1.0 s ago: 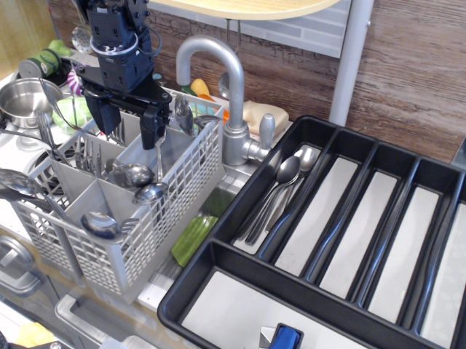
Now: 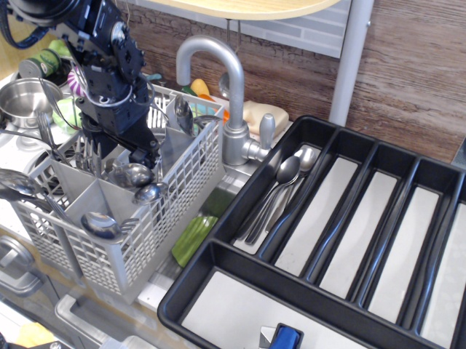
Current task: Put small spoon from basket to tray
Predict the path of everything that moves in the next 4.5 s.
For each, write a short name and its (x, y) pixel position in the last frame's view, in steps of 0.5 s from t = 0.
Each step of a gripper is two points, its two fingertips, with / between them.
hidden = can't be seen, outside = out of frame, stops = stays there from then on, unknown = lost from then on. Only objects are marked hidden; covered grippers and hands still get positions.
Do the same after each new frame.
small metal spoon: (129, 193) (129, 192) (129, 191) (138, 166) (146, 129) (194, 102) (261, 135) (265, 165) (244, 181) (246, 192)
black robot gripper: (100, 156)/(143, 171) (101, 159)/(137, 172) (108, 161)/(131, 171) (130, 137)/(138, 141) (144, 88)/(153, 91) (201, 55)/(211, 53) (261, 79)/(272, 72) (261, 117)/(272, 111) (240, 140)/(250, 135) (236, 156)/(247, 151)

